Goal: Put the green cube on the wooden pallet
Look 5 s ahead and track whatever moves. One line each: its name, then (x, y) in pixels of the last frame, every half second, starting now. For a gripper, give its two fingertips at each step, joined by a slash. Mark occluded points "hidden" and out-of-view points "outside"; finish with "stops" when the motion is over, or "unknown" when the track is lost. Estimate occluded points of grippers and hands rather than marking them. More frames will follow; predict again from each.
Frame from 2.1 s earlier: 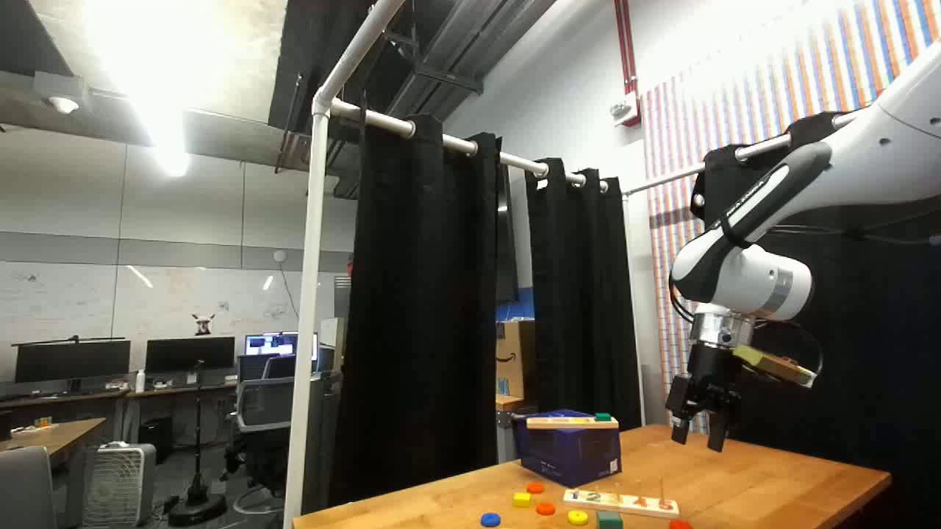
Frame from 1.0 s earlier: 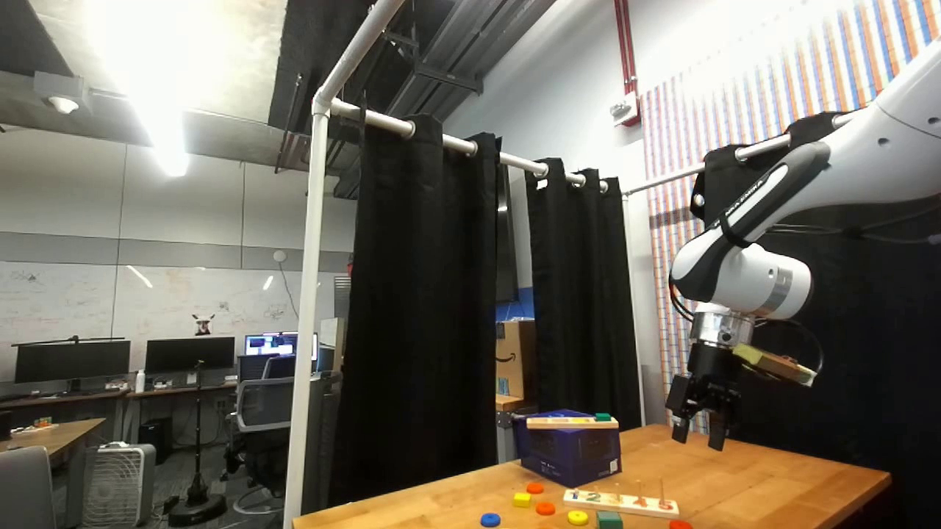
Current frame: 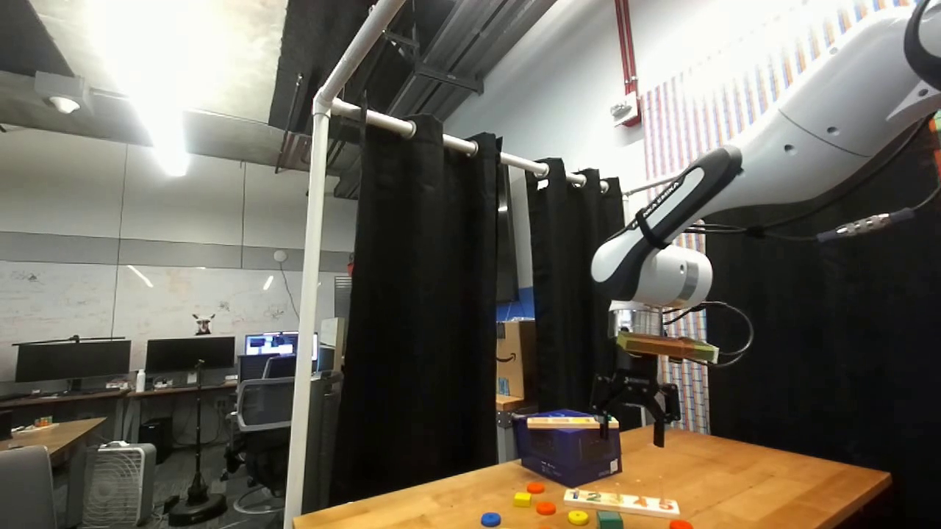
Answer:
green cube: (610, 522) (610, 522) (610, 522) (610, 522) (610, 522) (610, 522) (612, 522) (610, 494) (606, 449) (593, 393) (578, 374)
gripper: (658, 445)/(608, 440) (660, 455)/(610, 457) (651, 468)/(602, 470) (641, 491)/(592, 494) (639, 509)/(591, 511) (640, 517)/(594, 520) (626, 523)/(602, 524) (622, 513)/(599, 514) (617, 456)/(595, 459) (604, 384)/(584, 391) (585, 362)/(567, 370)

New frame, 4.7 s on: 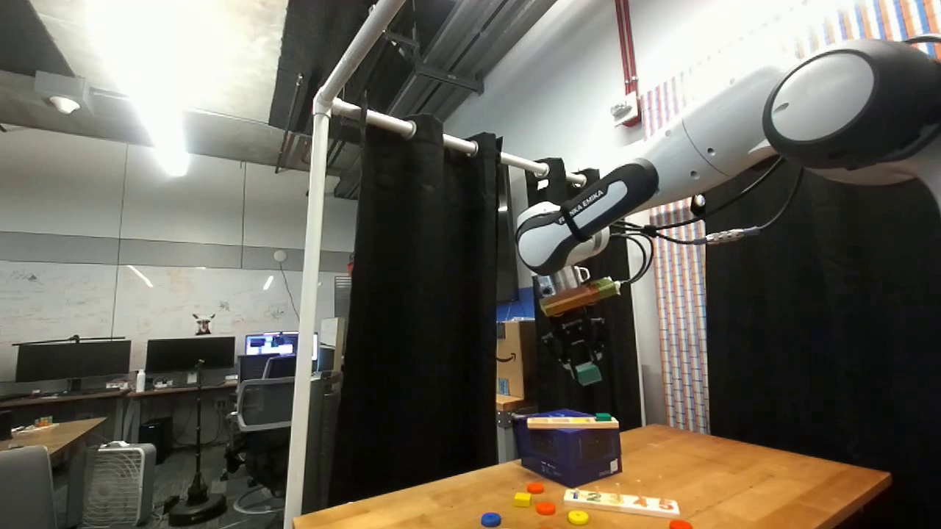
green cube: (588, 373) (572, 374) (560, 382) (559, 395) (569, 394) (559, 391) (556, 399) (554, 410) stops
gripper: (598, 370)/(579, 377) (579, 363)/(562, 371) (569, 376)/(553, 385) (568, 390)/(554, 399) (577, 388)/(564, 398) (569, 387)/(554, 395) (564, 393)/(548, 399) (565, 408)/(549, 414) stops

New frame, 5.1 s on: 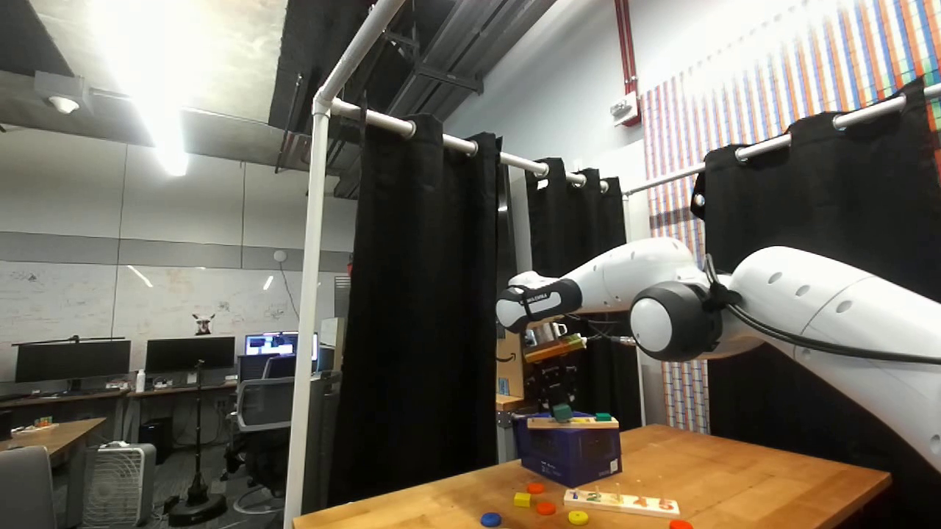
gripper: (572, 410)/(556, 415) (575, 409)/(559, 414) (575, 410)/(559, 415) (574, 411)/(558, 416) (578, 407)/(553, 415) (583, 399)/(550, 408) (585, 393)/(551, 397) (579, 388)/(544, 381) (578, 396)/(544, 382) (582, 411)/(549, 396) (581, 419)/(549, 403)

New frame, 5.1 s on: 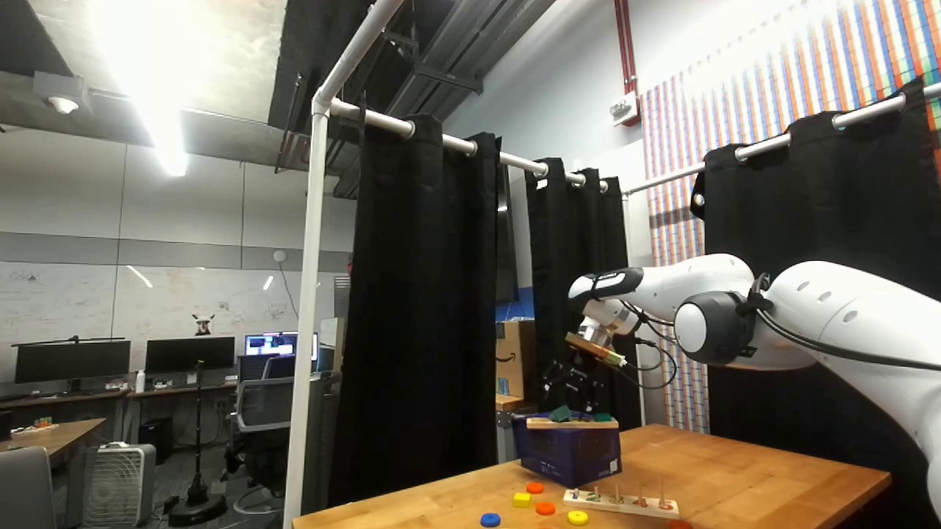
gripper: (581, 419)/(549, 403) (571, 419)/(552, 409) (566, 416)/(554, 409) (564, 409)/(552, 403) (570, 413)/(557, 409) (572, 411)/(559, 409) (574, 410)/(561, 409) (577, 410)/(564, 410) stops

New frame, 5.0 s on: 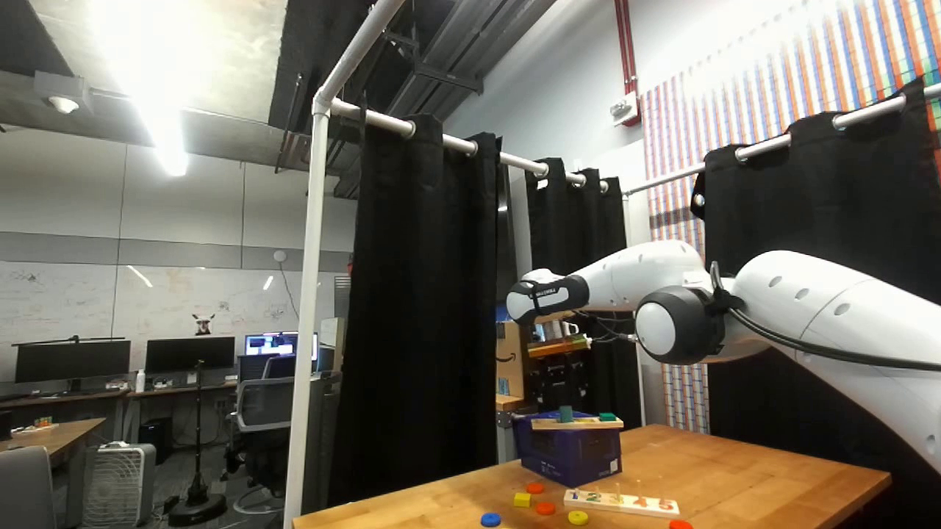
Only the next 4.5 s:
gripper: (582, 405)/(550, 410) (580, 387)/(546, 392) (588, 341)/(552, 349) (613, 329)/(574, 339) (631, 340)/(589, 349) (668, 376)/(621, 386) (713, 409)/(658, 418) (747, 418)/(699, 433) (751, 412)/(705, 427) (751, 412)/(705, 427)

